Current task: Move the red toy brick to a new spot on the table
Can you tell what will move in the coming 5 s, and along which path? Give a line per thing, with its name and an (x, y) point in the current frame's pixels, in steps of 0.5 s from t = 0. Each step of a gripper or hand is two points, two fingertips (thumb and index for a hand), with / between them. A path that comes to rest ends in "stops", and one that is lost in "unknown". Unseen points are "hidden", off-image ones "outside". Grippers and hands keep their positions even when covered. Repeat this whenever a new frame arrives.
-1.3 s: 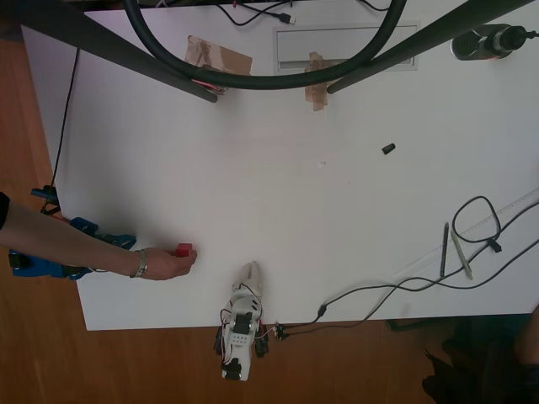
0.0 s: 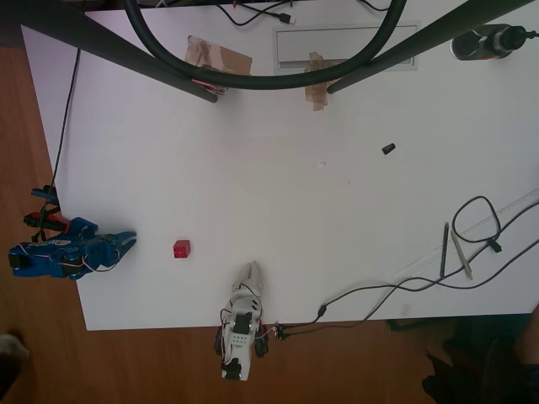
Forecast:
red toy brick: (182, 249) (182, 249) (182, 249) (182, 249) (182, 249) (182, 249) (182, 250) (180, 265) (137, 311) (118, 317) (116, 316)
human hand: outside outside outside outside outside outside outside (106, 8)/(122, 16) (56, 46)/(72, 55) (36, 54)/(52, 58) (67, 15)/(86, 22)
gripper: (138, 241)/(139, 237) (138, 239)/(138, 238) (138, 236)/(138, 236) (150, 243)/(150, 243) (184, 253)/(182, 238) (186, 267)/(187, 247) (184, 259)/(185, 246) (183, 267)/(185, 260) (138, 327)/(145, 322) (110, 323)/(119, 321) (131, 338)/(144, 329)

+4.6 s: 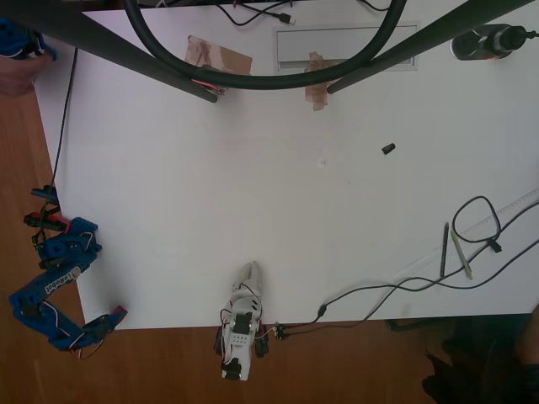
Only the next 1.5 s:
human hand: (34, 53)/(51, 56) (75, 6)/(95, 13) outside outside
gripper: (111, 321)/(122, 318) (146, 326)/(155, 315) (143, 247)/(143, 246) (138, 239)/(138, 239)

